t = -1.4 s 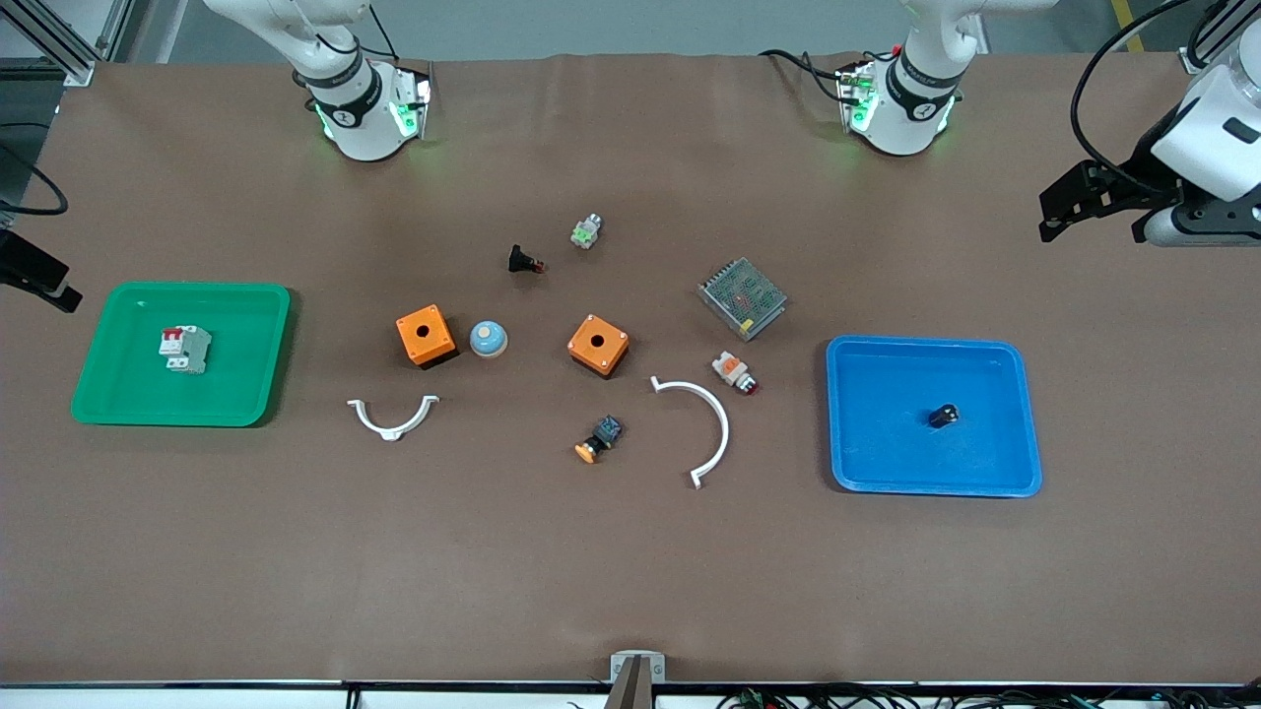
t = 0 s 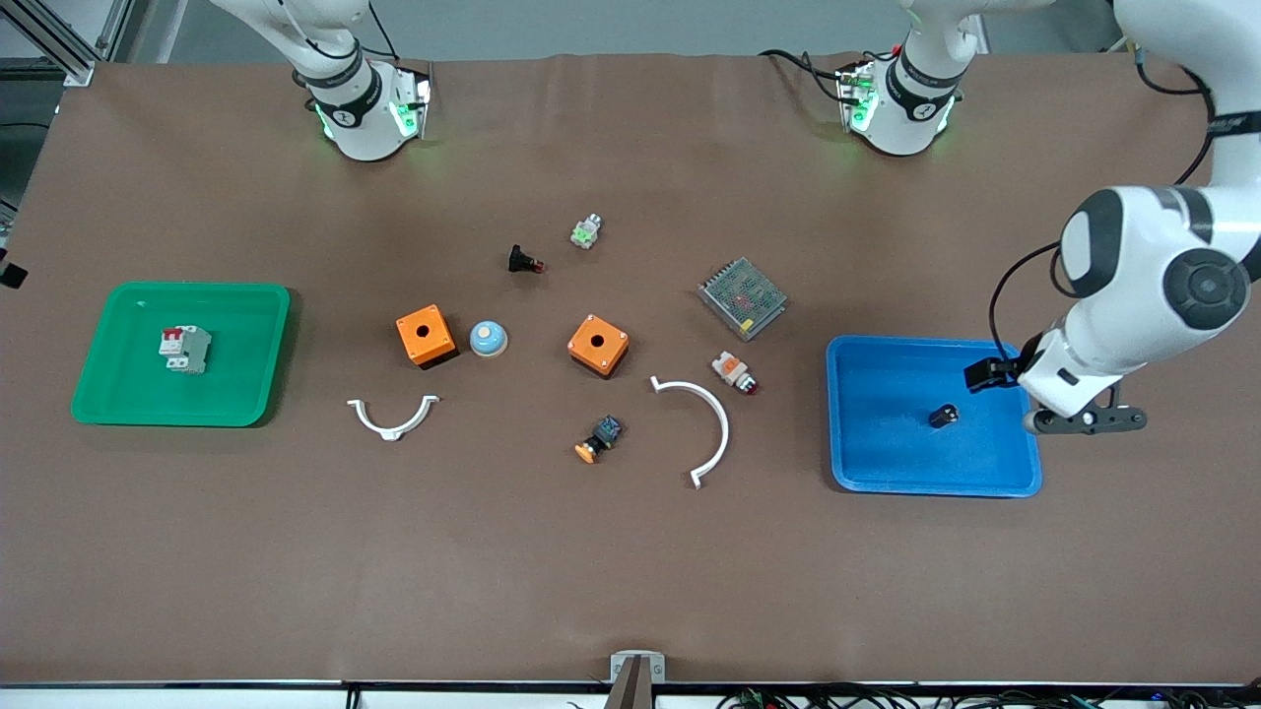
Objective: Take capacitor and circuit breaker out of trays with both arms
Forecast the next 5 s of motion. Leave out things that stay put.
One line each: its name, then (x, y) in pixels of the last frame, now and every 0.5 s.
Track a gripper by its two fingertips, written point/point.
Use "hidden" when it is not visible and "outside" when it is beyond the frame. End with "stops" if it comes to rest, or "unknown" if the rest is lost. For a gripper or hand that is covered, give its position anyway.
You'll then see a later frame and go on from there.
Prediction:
small black capacitor: (944, 416) (944, 416) (944, 416) (918, 411) (812, 371) (702, 326) hidden hidden (672, 321) stops
white and red circuit breaker: (185, 349) (185, 349) (185, 349) (185, 349) (185, 349) (185, 349) (150, 342) (209, 333) (368, 327) (487, 332) (525, 342)
robot's left gripper: (973, 389)/(1034, 387) (935, 412)/(981, 411) (932, 415)/(960, 414) (923, 420)/(943, 420) (810, 377)/(830, 375) (708, 334)/(727, 330) (674, 322)/(691, 316) (662, 324)/(684, 316) (680, 349)/(730, 327) (822, 395)/(886, 370) (952, 358)/(1030, 342)
robot's right gripper: outside/(23, 280) (23, 308)/(95, 310) (93, 342)/(152, 336) (127, 335)/(181, 331) (147, 344)/(195, 341) (171, 346)/(191, 345) (136, 341)/(160, 338) (192, 327)/(220, 327) (360, 320)/(385, 323) (486, 316)/(509, 320) (515, 329)/(536, 331)

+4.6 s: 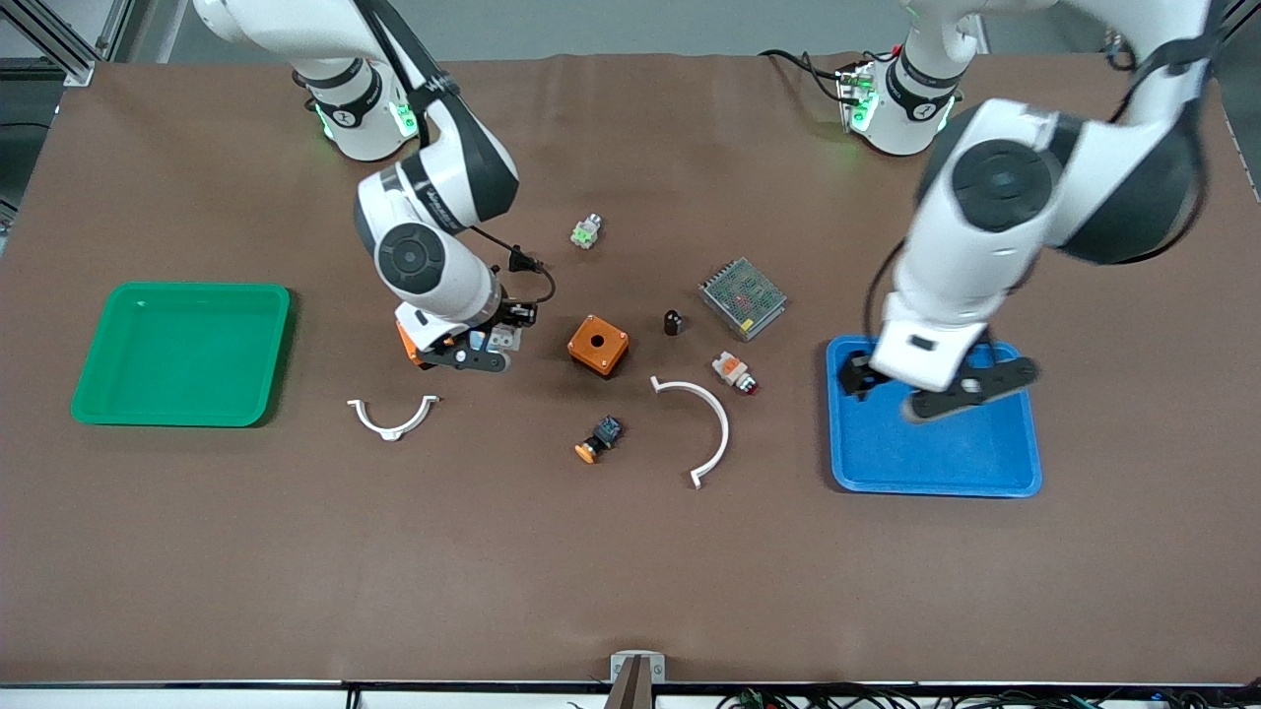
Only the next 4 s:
white and red circuit breaker: (504, 333) (527, 342) stops
robot's left gripper: (851, 395)/(918, 371) (964, 350)/(1044, 335) (1032, 285)/(1114, 277) (1031, 258)/(1112, 250) (1024, 256)/(1106, 249) (1030, 244)/(1114, 240) stops
robot's right gripper: (493, 318)/(516, 321) (518, 330)/(539, 333) (515, 331)/(544, 334) (420, 306)/(476, 312) (264, 312)/(323, 317) (154, 278)/(223, 282) (62, 266)/(140, 272) (32, 266)/(113, 272) (34, 269)/(115, 275)

